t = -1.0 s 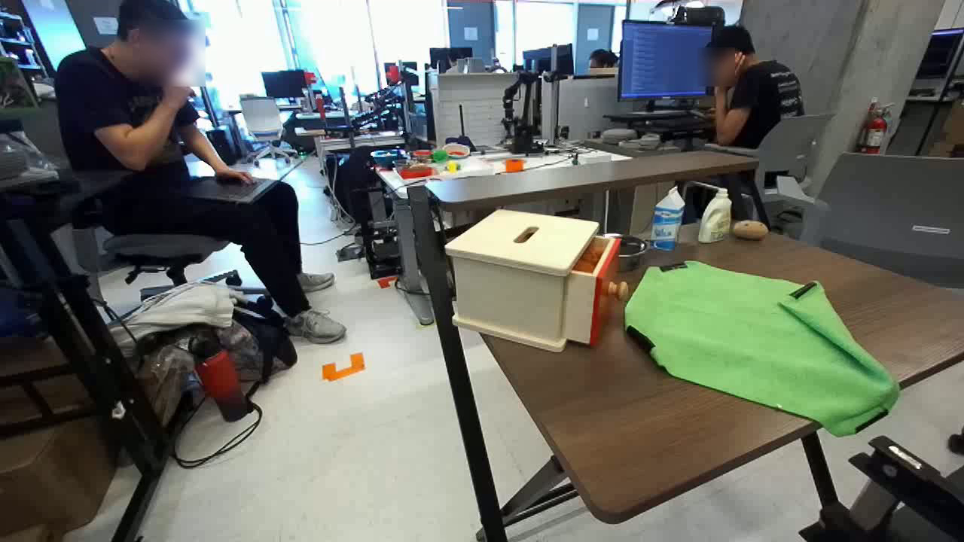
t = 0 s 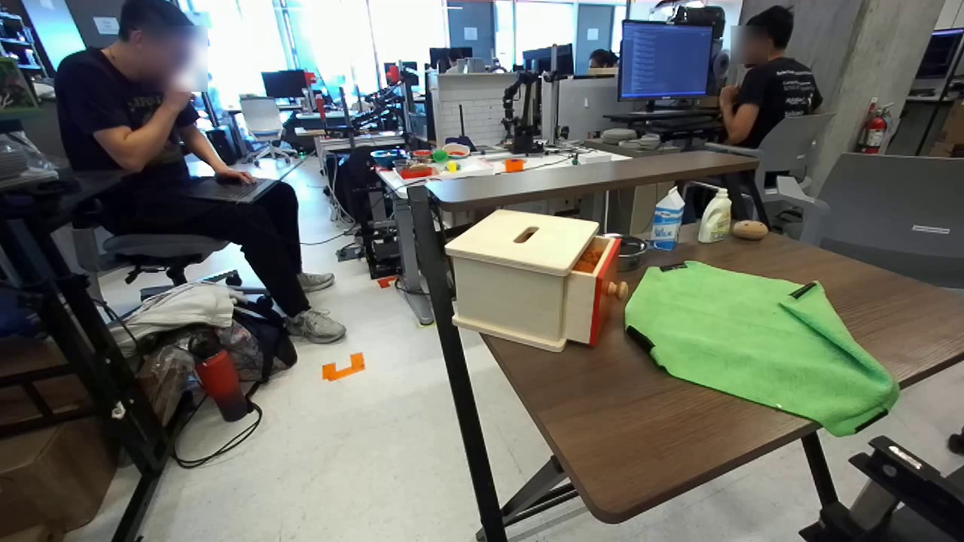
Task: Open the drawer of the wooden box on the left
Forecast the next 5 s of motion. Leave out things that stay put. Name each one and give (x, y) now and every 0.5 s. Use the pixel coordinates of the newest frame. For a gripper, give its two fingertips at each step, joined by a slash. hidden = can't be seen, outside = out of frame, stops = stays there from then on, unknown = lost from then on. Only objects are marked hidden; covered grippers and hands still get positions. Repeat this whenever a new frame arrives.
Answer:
gripper: outside (926, 117)/(907, 154) (912, 180)/(875, 215) (912, 178)/(874, 213) (912, 178)/(874, 213) (847, 195)/(783, 209) (752, 251)/(711, 269) (655, 254)/(633, 280) (647, 259)/(626, 286) (645, 263)/(625, 291) (651, 272)/(634, 303)

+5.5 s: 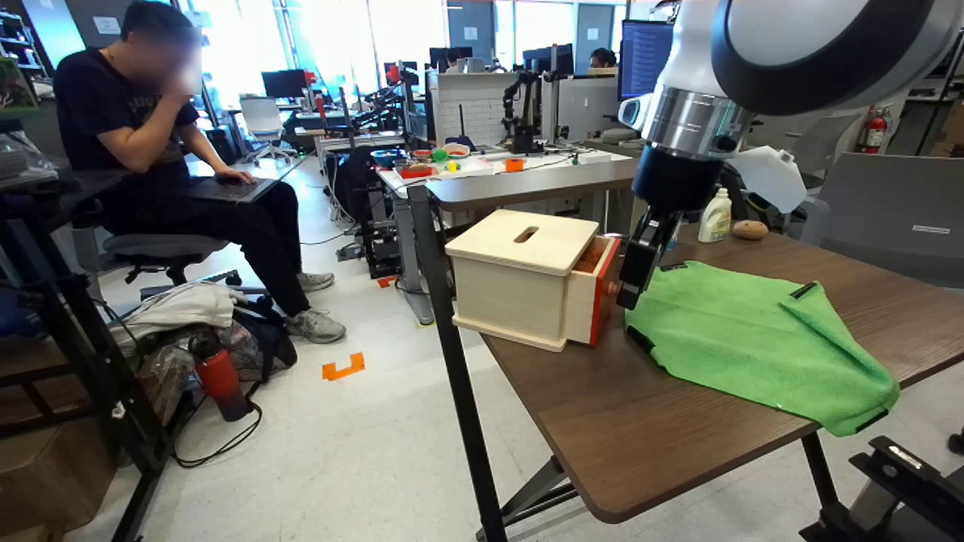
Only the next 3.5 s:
wooden drawer with red front: (557, 283) (554, 282) (551, 282) (557, 283) (577, 288) (608, 293) (629, 297) (630, 297)
green cloth: (761, 340) (761, 340) (761, 340) (761, 340) (761, 340) (774, 343) (782, 345) (782, 345)
gripper: (633, 290)/(625, 306) (619, 294)/(614, 303) (620, 294)/(615, 304) (626, 296)/(621, 305) (648, 300)/(644, 310) (681, 308)/(678, 319) (713, 303)/(709, 322) (726, 274)/(712, 308)

